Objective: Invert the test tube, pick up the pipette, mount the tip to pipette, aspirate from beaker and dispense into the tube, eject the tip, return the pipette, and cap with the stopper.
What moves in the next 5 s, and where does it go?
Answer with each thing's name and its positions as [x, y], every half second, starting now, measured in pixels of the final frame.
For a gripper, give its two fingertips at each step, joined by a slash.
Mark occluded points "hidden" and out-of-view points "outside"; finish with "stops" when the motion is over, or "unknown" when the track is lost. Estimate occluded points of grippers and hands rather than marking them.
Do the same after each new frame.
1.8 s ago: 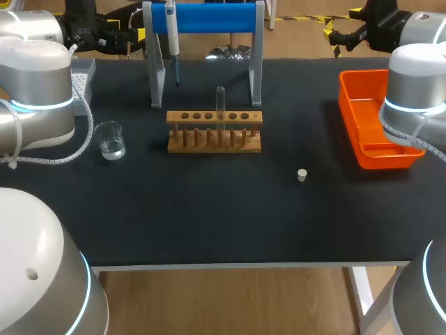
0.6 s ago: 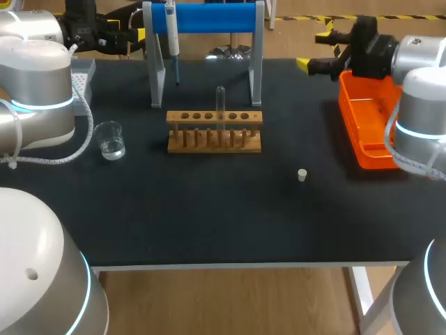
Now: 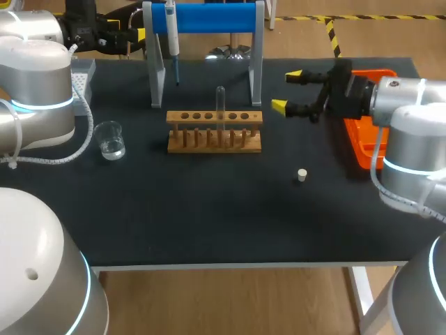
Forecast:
robot's left gripper: [120, 24]/[143, 31] [120, 24]/[143, 31] [135, 29]/[157, 41] [159, 71]/[181, 90] [166, 91]/[187, 112] [166, 96]/[187, 117] stops
robot's right gripper: [271, 102]/[283, 79] [265, 118]/[276, 94] [266, 119]/[276, 94] [266, 119]/[276, 94] [266, 119]/[276, 94] [266, 119]/[276, 94] [266, 119]/[276, 94] [250, 108]/[254, 82] [238, 106]/[235, 82] [227, 109]/[221, 86] [221, 111]/[214, 88]

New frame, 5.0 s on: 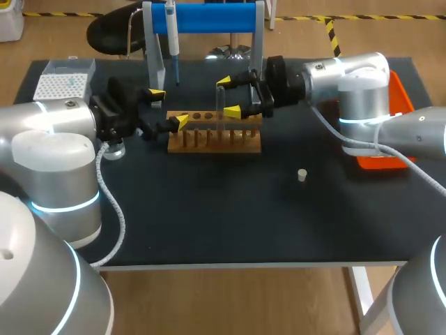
clear glass test tube: [220, 114] [220, 114] [220, 114] [220, 112] [221, 110] [221, 108] [220, 105] [219, 102] [220, 99] [222, 96] [227, 96]
robot's right gripper: [221, 111]/[214, 88] [214, 112]/[208, 90] [211, 109]/[207, 91] [209, 103]/[208, 98] [209, 102]/[207, 97] [210, 99]/[208, 93] [208, 96]/[207, 90] [207, 91]/[205, 85] [207, 86]/[206, 80] [211, 84]/[209, 78] [220, 88]/[219, 82]

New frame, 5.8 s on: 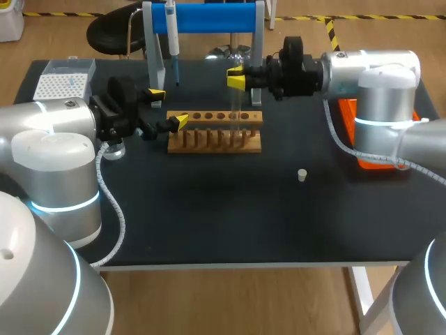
clear glass test tube: [236, 96] [240, 104] [244, 112] [249, 110] [254, 107] stops
robot's left gripper: [166, 95]/[186, 116] [166, 95]/[186, 116] [166, 95]/[186, 116] [166, 95]/[186, 116] [166, 95]/[186, 116] [166, 95]/[186, 116] [166, 95]/[186, 116] [177, 86]/[194, 117] [176, 79]/[185, 119] [188, 88]/[193, 126] [207, 108]/[207, 134]
robot's right gripper: [225, 80]/[224, 76] [227, 77]/[227, 77] [228, 84]/[228, 87] [231, 87]/[232, 93] stops

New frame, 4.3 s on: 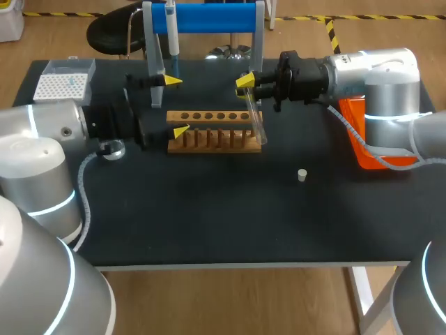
robot's left gripper: [182, 84]/[188, 124] [200, 99]/[202, 131] [216, 112]/[215, 136] [237, 111]/[234, 137] [255, 110]/[252, 137] [266, 109]/[261, 136] [267, 112]/[264, 130] [267, 117]/[265, 129] [268, 118]/[266, 128] stops
robot's right gripper: [234, 85]/[234, 92] [234, 85]/[234, 92] [234, 85]/[234, 92] [234, 85]/[234, 92] [234, 85]/[234, 92] [234, 85]/[234, 92] [234, 85]/[233, 92] [234, 85]/[233, 92] [234, 85]/[233, 92] [234, 84]/[233, 91] [234, 74]/[233, 102]

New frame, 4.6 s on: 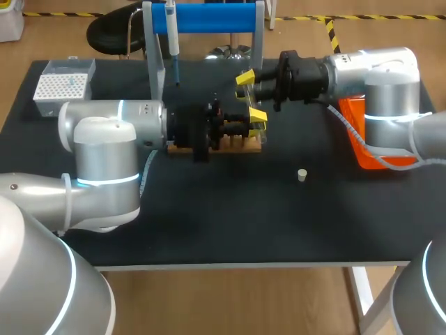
clear glass test tube: [254, 108] [253, 108] [253, 108] [249, 104] [243, 101] [237, 97] [228, 87] [220, 75] [218, 71] [220, 73] [222, 75]
robot's left gripper: [267, 121]/[266, 127] [267, 121]/[266, 127] [267, 121]/[266, 126] [267, 121]/[266, 126] [266, 120]/[266, 127] [246, 93]/[246, 102] [243, 90]/[243, 99] [223, 58]/[223, 66] [227, 49]/[227, 55] [230, 56]/[231, 61] [231, 54]/[232, 59]
robot's right gripper: [234, 82]/[233, 94] [235, 74]/[233, 102] [269, 86]/[268, 101] [280, 109]/[283, 105] [277, 116]/[287, 100] stops

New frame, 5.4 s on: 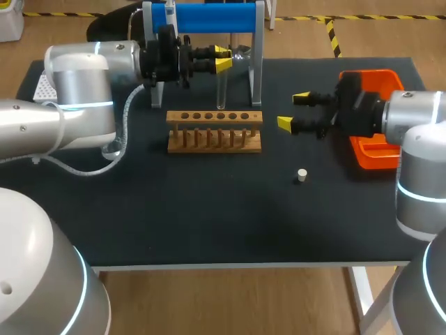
clear glass test tube: [223, 75] [223, 75] [223, 75] [223, 75] [223, 75] [223, 75] [224, 77] [224, 81] [224, 84] stops
robot's left gripper: [232, 54]/[232, 59] [232, 54]/[232, 59] [232, 54]/[232, 59] [232, 54]/[232, 59] [232, 54]/[232, 59] [232, 54]/[232, 59] [233, 55]/[233, 60] [233, 60]/[234, 65] [232, 63]/[233, 68] stops
robot's right gripper: [276, 119]/[290, 100] [256, 136]/[271, 110] [242, 140]/[259, 117] [238, 140]/[257, 119] stops

